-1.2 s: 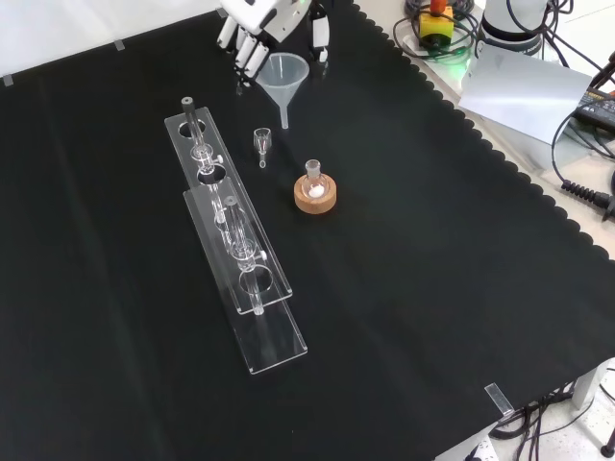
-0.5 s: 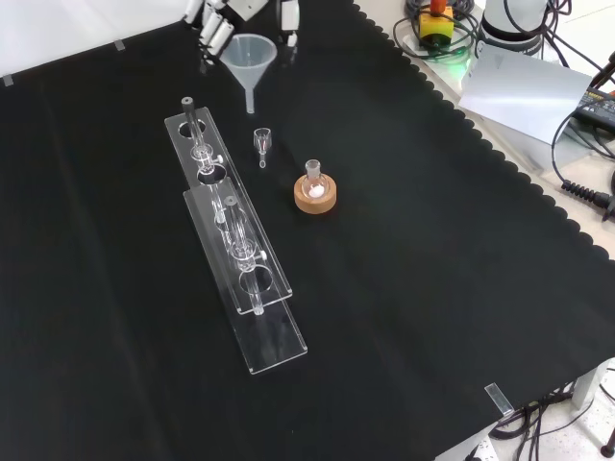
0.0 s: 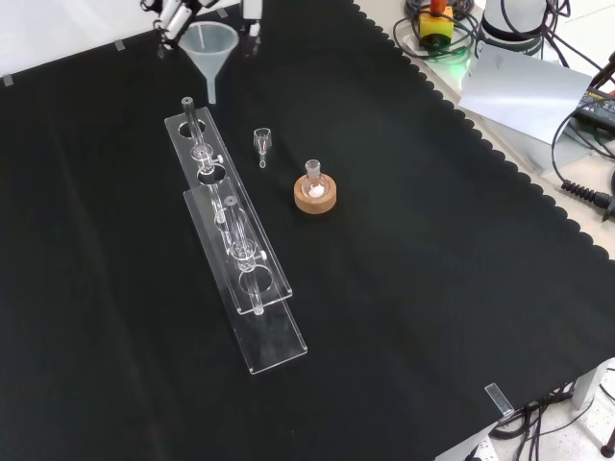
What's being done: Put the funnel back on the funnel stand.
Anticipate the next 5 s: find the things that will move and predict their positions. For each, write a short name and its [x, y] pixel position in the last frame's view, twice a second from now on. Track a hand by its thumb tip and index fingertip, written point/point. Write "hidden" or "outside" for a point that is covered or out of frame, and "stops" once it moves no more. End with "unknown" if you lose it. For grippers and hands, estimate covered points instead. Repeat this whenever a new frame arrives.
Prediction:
translucent plastic funnel: [209, 52] [199, 60] [190, 68] [181, 76] [182, 87] [183, 97] [184, 104] [184, 108] [184, 113] [186, 119] [186, 119]
white five-fingered robot hand: [251, 50]/[162, 54] [241, 58]/[153, 63] [232, 67]/[144, 73] [222, 75]/[135, 83] [223, 85]/[137, 94] [223, 94]/[138, 105] [224, 101]/[141, 113] [224, 104]/[140, 116] [225, 107]/[137, 117] [237, 101]/[141, 107] [256, 69]/[160, 67]

